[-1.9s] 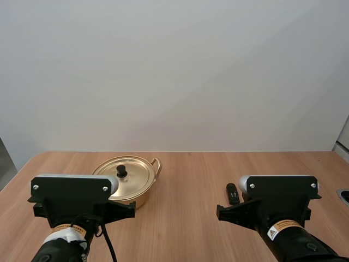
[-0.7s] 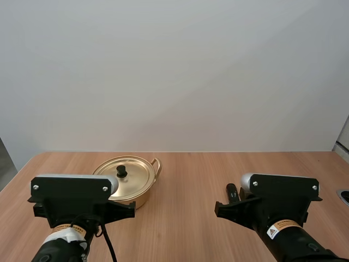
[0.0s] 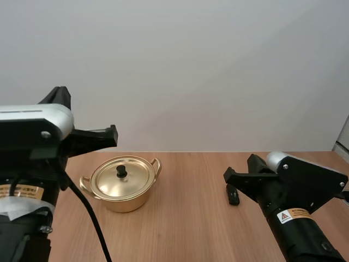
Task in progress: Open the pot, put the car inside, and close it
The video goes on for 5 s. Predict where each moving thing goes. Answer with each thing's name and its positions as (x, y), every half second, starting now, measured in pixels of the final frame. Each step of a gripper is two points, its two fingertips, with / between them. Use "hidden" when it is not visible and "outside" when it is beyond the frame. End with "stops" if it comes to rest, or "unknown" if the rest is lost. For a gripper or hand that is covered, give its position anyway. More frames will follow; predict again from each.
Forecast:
gold pot lid with black knob: (122, 178) (122, 178) (122, 178) (122, 178) (122, 178) (122, 178) (122, 178) (122, 178) (122, 178) (122, 178) (127, 128)
robot's left gripper: (63, 94)/(63, 94) (73, 75)/(73, 75) (98, 59)/(98, 59) (115, 116)/(115, 116) (120, 147)/(129, 149) (110, 155)/(126, 161) (112, 168)/(128, 173) (112, 168)/(128, 173) (113, 169)/(129, 174) (113, 169)/(129, 174) (118, 155)/(125, 158)
robot's right gripper: (253, 159)/(253, 159) (266, 108)/(266, 108) (263, 113)/(263, 113) (251, 158)/(251, 158) stops

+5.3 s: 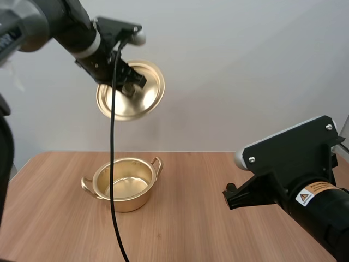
black toy car: (233, 194) (233, 194) (233, 194) (233, 194) (233, 194) (229, 159) (196, 138) (145, 152) (131, 180) (131, 186) (134, 189)
robot's left gripper: (121, 84)/(130, 88) outside outside outside outside outside outside outside outside outside outside
robot's right gripper: (253, 159)/(253, 159) (245, 148)/(245, 148) (231, 160)/(255, 150) (223, 179)/(243, 170) (224, 204)/(239, 197) (229, 183)/(239, 179) (186, 122)/(196, 115) (125, 145)/(134, 137) (118, 180)/(125, 170) (120, 190)/(126, 180) (120, 189)/(128, 176)

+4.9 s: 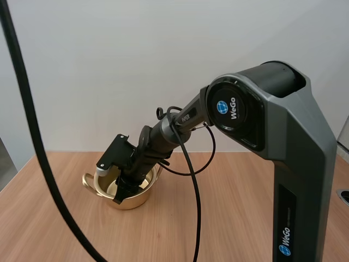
gold pot lid with black knob: hidden hidden hidden (103, 15) (121, 120) (128, 159) (132, 172) stops
gold pot with two handles: (125, 182) (131, 181) stops
robot's left gripper: outside outside outside (87, 2)/(101, 9) (114, 132)/(123, 136) (123, 154)/(131, 157) (125, 168)/(132, 171) (121, 166)/(141, 173) (116, 106)/(141, 112) (98, 117)/(129, 123) (89, 167)/(122, 174)
robot's right gripper: (121, 190)/(127, 180) (116, 181)/(128, 163) (146, 112)/(146, 112) (214, 74)/(214, 74) (250, 64)/(250, 64) (249, 65)/(249, 65) (249, 68)/(249, 68) (247, 71)/(247, 71) (246, 102)/(246, 102) (235, 135)/(235, 135) (235, 119)/(235, 119)

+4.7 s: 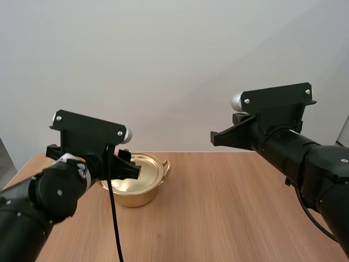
robot's left gripper: (97, 140)/(128, 148) (84, 176)/(118, 183) (80, 182)/(115, 179) (80, 182)/(115, 179) (80, 182)/(115, 179) (80, 182)/(115, 179) (80, 182)/(115, 179) (80, 182)/(115, 179) (80, 183)/(115, 179) (97, 180)/(97, 180) (97, 180)/(97, 180)
robot's right gripper: (236, 122)/(236, 122) (235, 133)/(235, 133) (250, 191)/(250, 191) (241, 175)/(241, 175) (226, 180)/(226, 180) (235, 189)/(235, 189) (248, 192)/(248, 192) stops

